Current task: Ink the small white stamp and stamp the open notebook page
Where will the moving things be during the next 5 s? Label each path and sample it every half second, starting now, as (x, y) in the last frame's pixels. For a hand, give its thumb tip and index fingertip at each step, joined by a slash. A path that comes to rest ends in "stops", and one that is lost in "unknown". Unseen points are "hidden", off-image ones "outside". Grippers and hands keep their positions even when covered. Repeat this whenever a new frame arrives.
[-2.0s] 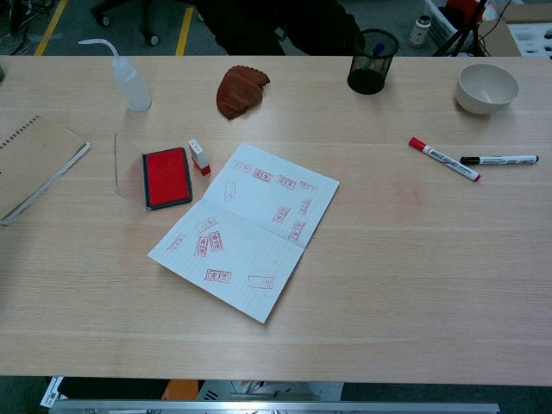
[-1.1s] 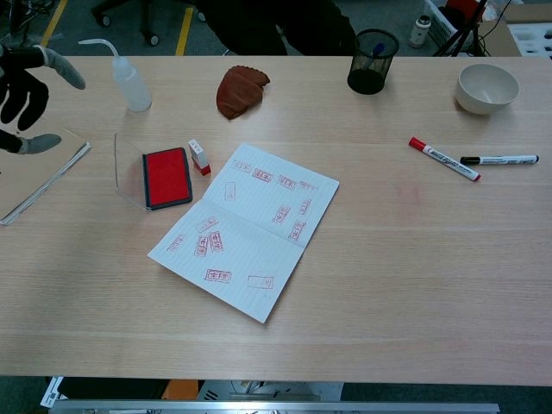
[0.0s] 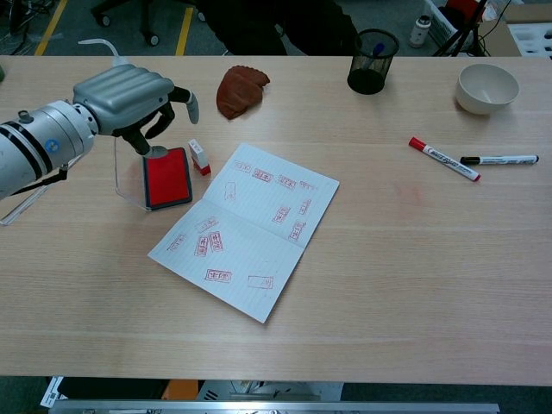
five-fingered robot hand: (166, 152)/(195, 122) (179, 143)/(197, 124) (190, 148)/(207, 132) (194, 154)/(212, 139) (194, 158)/(212, 144) (191, 161)/(208, 147) (190, 162)/(206, 151) (193, 159)/(205, 152) stops

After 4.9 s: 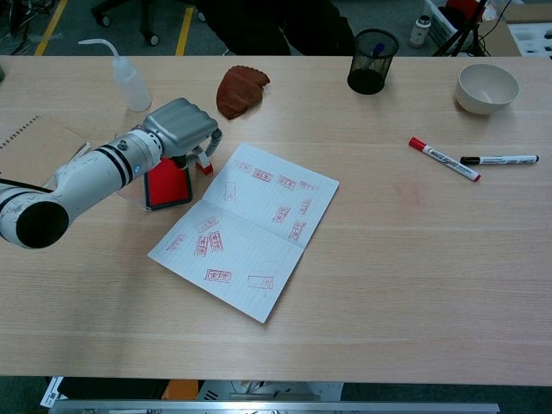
small white stamp with red base: (203, 160) (199, 154) (177, 157) (166, 160) (166, 160) (168, 155) (201, 188) (225, 217) (226, 227) (226, 229) (227, 220)
five-fingered robot hand: (197, 158)/(207, 154) (192, 153)/(204, 149) (170, 153)/(181, 151) (159, 156)/(170, 154) (159, 156)/(169, 154) (161, 152)/(173, 150) (194, 183)/(206, 182) (218, 211)/(230, 210) (219, 221)/(231, 222) (219, 224)/(232, 225) (219, 216)/(232, 215)

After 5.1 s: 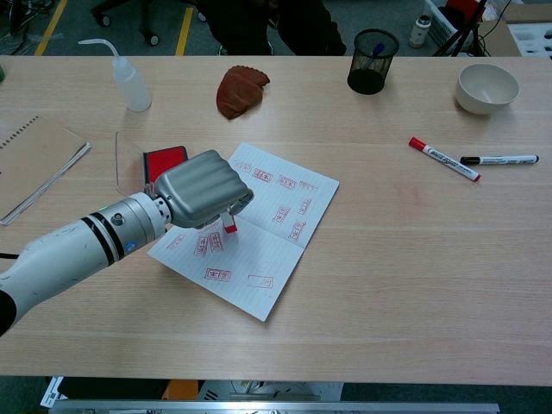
small white stamp with red base: (227, 218) (235, 237) (234, 248) (235, 248) (235, 246) (228, 223) (212, 206) (186, 204) (140, 213) (131, 227) (131, 224)
five-fingered robot hand: (219, 214)/(232, 212) (228, 231)/(241, 232) (227, 242)/(240, 243) (228, 243)/(241, 244) (227, 241)/(240, 242) (219, 219)/(232, 217) (203, 202)/(215, 200) (177, 200)/(188, 197) (129, 210)/(141, 207) (122, 223)/(135, 222) (121, 223)/(134, 218)

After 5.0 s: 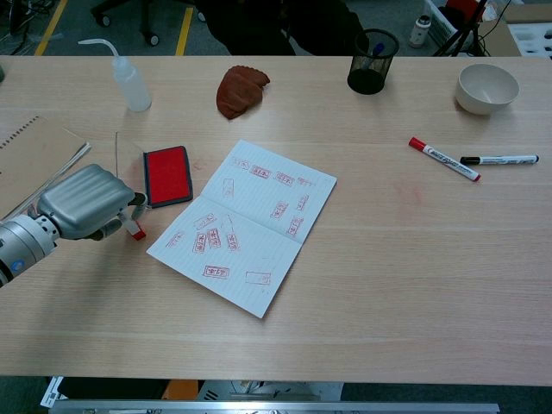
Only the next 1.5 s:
five-fingered robot hand: (121, 223)/(134, 218) (100, 207)/(120, 198) (72, 185)/(98, 169) outside

